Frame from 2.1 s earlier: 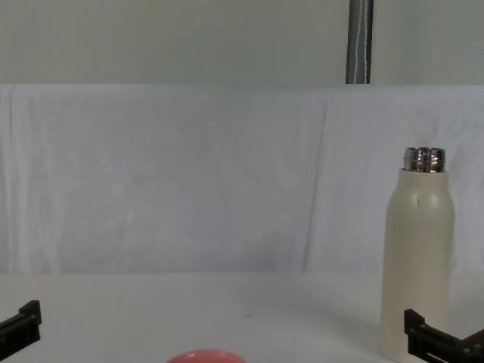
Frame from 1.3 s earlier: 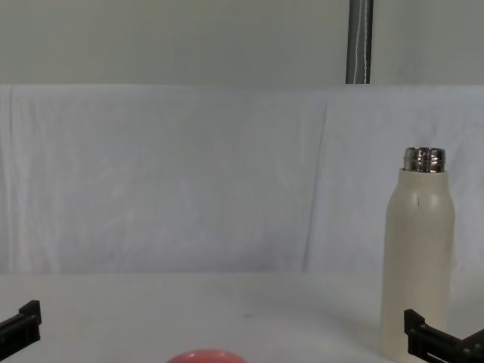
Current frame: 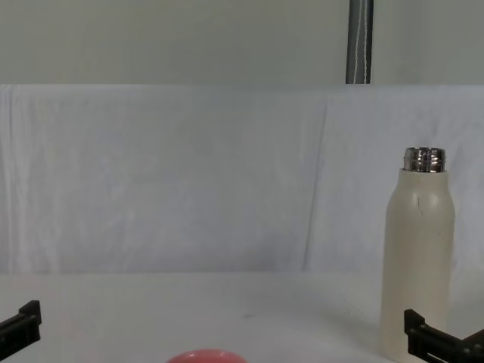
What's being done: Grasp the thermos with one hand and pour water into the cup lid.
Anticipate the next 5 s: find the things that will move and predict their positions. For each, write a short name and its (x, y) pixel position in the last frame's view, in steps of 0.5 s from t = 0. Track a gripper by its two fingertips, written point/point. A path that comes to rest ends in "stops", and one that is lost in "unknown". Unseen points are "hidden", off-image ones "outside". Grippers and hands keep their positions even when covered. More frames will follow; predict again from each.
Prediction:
robot's right gripper: (406, 310)/outside (406, 310)/outside (406, 310)/outside (406, 310)/outside (404, 284)/(480, 272) (415, 267)/outside (405, 274)/(470, 265) (401, 290)/(464, 285) (395, 284)/(455, 280) (389, 277)/(448, 273) (381, 272)/(438, 269)

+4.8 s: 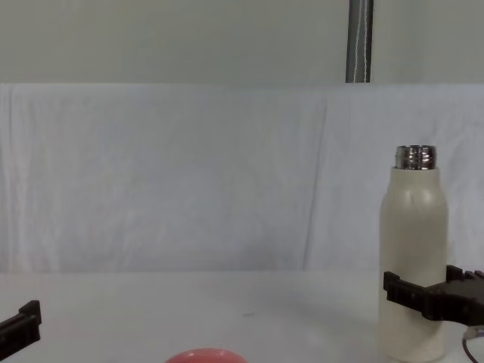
cream thermos bottle: (414, 261) (412, 260) (413, 260) (413, 260) (415, 260) (416, 260) (416, 260) (416, 260) (419, 235) (424, 216) (414, 221)
robot's right gripper: (384, 273)/(442, 270) (379, 274)/(436, 271) (378, 281)/(435, 277) (373, 282)/(429, 279) (372, 278)/(427, 275) (374, 278)/(427, 276) (374, 278)/(427, 276) (374, 278)/(427, 276) (376, 255)/(429, 250) (381, 242)/(433, 230) (382, 246)/(434, 229)

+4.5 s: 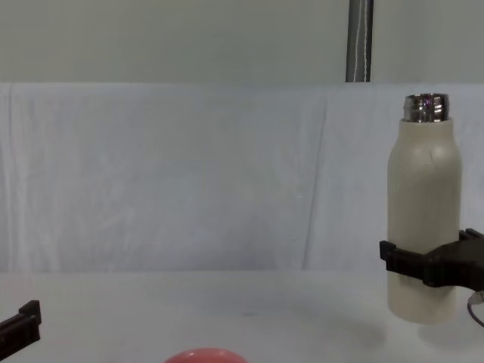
cream thermos bottle: (424, 216) (414, 221) (404, 227) (393, 232) (369, 243) (354, 249) (344, 258) (336, 267) (328, 275) (319, 283) (310, 289)
robot's right gripper: (381, 242)/(433, 230) (382, 246)/(434, 229) (372, 268)/(423, 239) (358, 284)/(406, 242) (344, 300)/(387, 242) (340, 299)/(378, 236) (340, 302)/(370, 234) (343, 308)/(368, 237) (341, 312)/(363, 242) (333, 311)/(353, 240) (326, 317)/(344, 244)

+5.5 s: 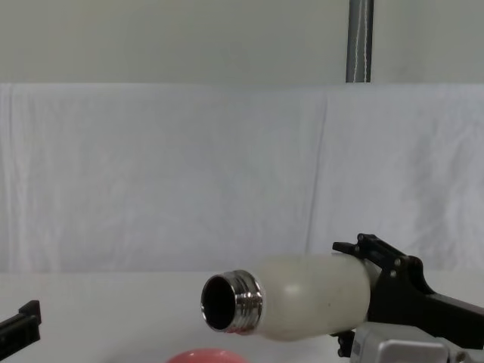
cream thermos bottle: (302, 296) (300, 292) (297, 293) (295, 293) (294, 292) (292, 292) (292, 294) (293, 295) (295, 294) stops
robot's right gripper: (318, 319)/(333, 247) (319, 311)/(332, 239) (316, 311)/(329, 240) (313, 313)/(326, 241) (313, 309)/(324, 237) (312, 306)/(322, 235) (311, 308)/(320, 237) (313, 307)/(322, 237) (316, 307)/(324, 236) stops

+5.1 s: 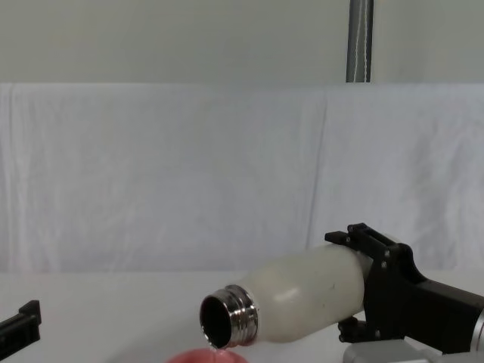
cream thermos bottle: (297, 294) (299, 293) (300, 292) (300, 293) (300, 294) (301, 297) (301, 297) (308, 275) (348, 230) (423, 210) (461, 230)
robot's right gripper: (318, 306)/(326, 236) (320, 306)/(328, 236) (320, 304)/(328, 235) (321, 305)/(328, 235) (320, 306)/(328, 237) (321, 309)/(328, 239) (321, 311)/(328, 241) (318, 308)/(331, 238) (337, 255)/(380, 205) (387, 232)/(439, 215) (419, 253)/(474, 250)

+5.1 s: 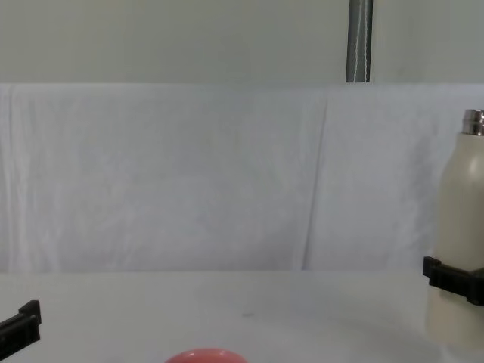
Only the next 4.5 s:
cream thermos bottle: (468, 238) (473, 244) (454, 247) (441, 253) (427, 260) (422, 262) (423, 262) (426, 264) stops
robot's right gripper: (425, 258)/(481, 255) (430, 264)/outside (410, 266)/(463, 263) (385, 275)/(437, 272) (379, 281)/(430, 277) (378, 282)/(430, 277) (378, 282)/(432, 278) (391, 283)/(446, 277) (407, 295)/(463, 289) (429, 304)/outside

